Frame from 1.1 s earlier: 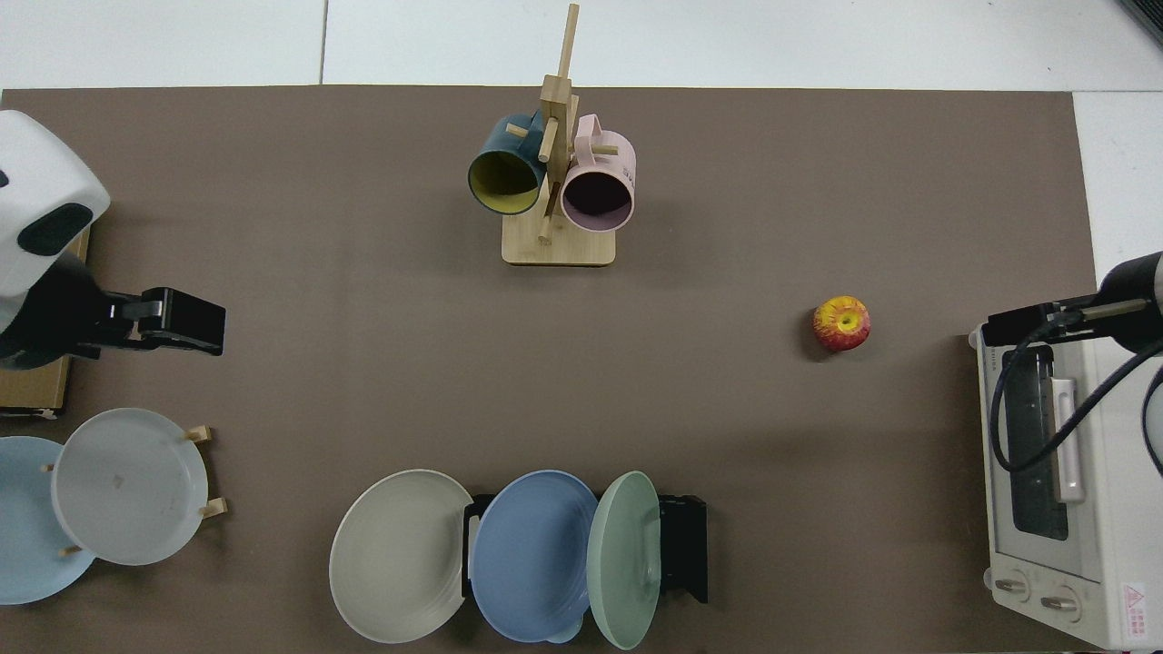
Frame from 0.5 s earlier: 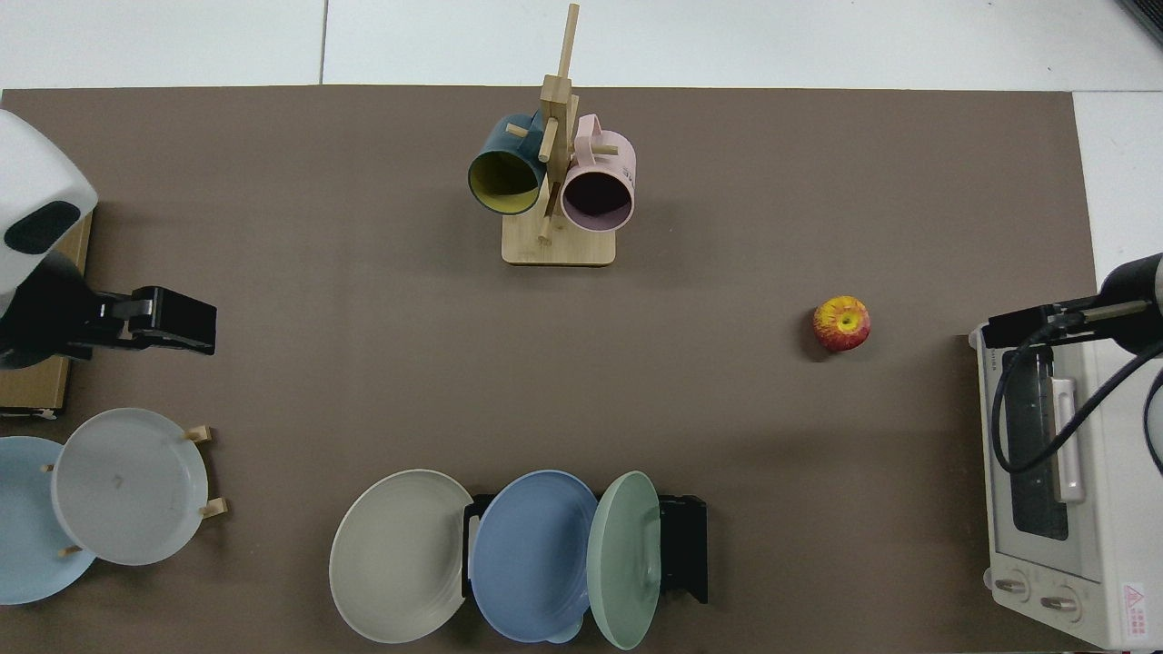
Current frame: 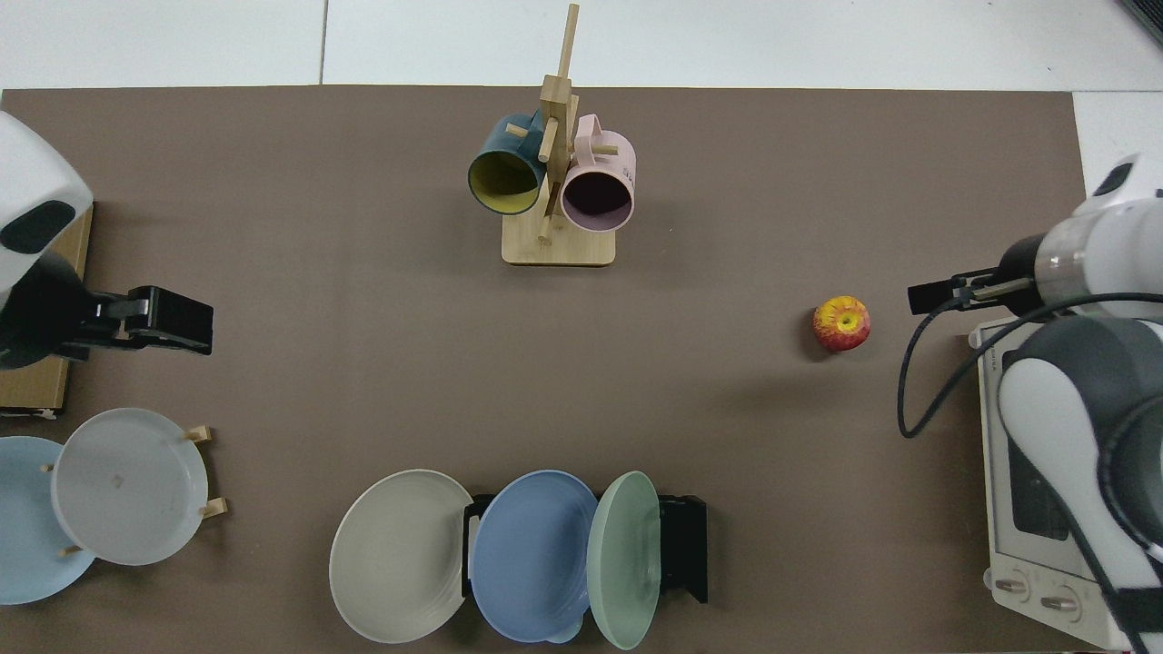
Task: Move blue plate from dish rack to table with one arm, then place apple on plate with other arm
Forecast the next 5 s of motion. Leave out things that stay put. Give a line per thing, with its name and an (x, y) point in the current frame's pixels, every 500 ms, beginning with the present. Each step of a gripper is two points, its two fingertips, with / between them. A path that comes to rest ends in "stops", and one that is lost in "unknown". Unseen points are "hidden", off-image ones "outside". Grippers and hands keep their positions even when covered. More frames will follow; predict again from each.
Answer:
blue plate: (534, 556) (534, 556) (534, 556) (534, 556) (534, 556) (534, 556) (526, 546) (472, 460) (487, 362) (517, 331) (549, 338)
red-yellow apple: (841, 323) (841, 323) (841, 323) (841, 323) (841, 323) (841, 323) (844, 309) (882, 267) (927, 268) (923, 287) (828, 311)
robot's left gripper: (204, 343)/(87, 349) (234, 369)/(119, 371) (384, 462)/(286, 448) (509, 524)/(431, 501) (533, 561)/(463, 536) (518, 560)/(471, 548) (486, 552)/(475, 550) (421, 477)/(409, 476) (447, 358)/(437, 360) (471, 343)/(464, 346) (510, 353)/(503, 355)
robot's right gripper: (1016, 291)/(933, 305) (900, 282)/(833, 293) (869, 312)/(807, 323) (873, 318)/(813, 328) (867, 314)/(807, 324) (856, 308)/(812, 315) (860, 285)/(816, 293) (898, 243)/(849, 253) (957, 245)/(906, 259) (900, 277)/(850, 287) (837, 293)/(785, 299)

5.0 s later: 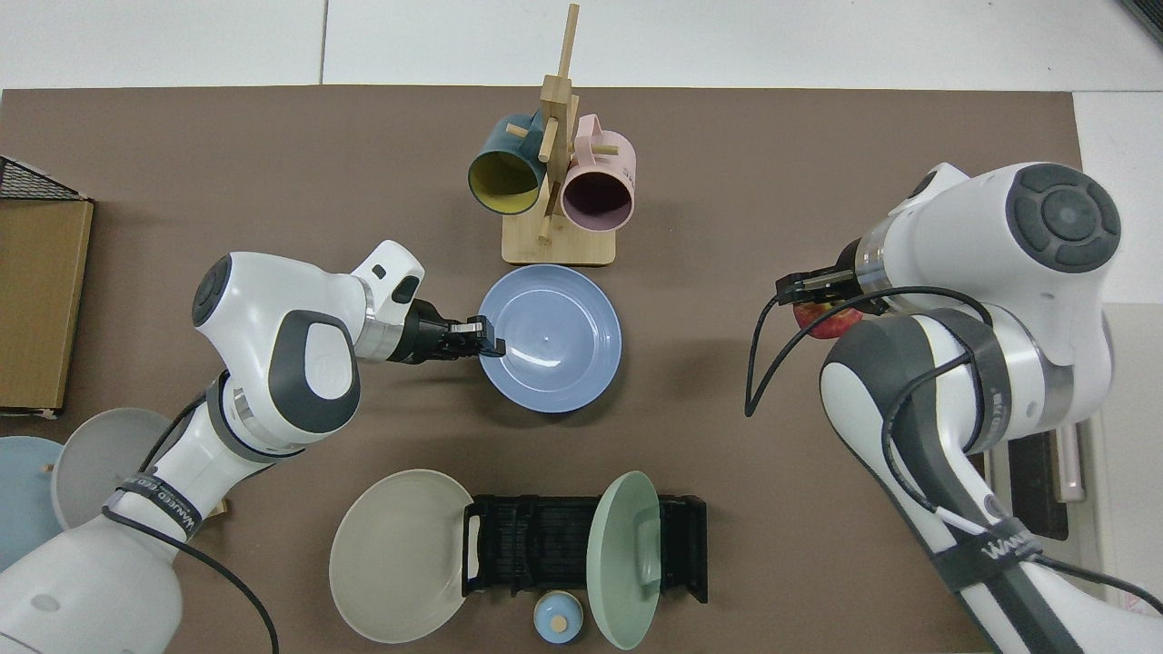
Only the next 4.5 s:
red-yellow apple: (829, 311) (781, 336) (645, 375) (574, 392) (568, 383) (563, 373) stops
robot's left gripper: (510, 353)/(503, 354) (503, 356)/(476, 357) (434, 326)/(387, 322) (377, 328)/(283, 316) (338, 321)/(237, 312) (311, 328)/(206, 321) (303, 344)/(198, 338) (311, 361)/(205, 355) (297, 357)/(191, 354) (281, 363)/(174, 362)
robot's right gripper: (838, 292)/(786, 298) (771, 328)/(719, 330) (674, 357)/(624, 355) (592, 379)/(546, 376) (591, 364)/(545, 360) (588, 360)/(543, 356) (608, 345)/(543, 338) (820, 286)/(738, 285) (1032, 305)/(943, 313) (1076, 323)/(985, 333)

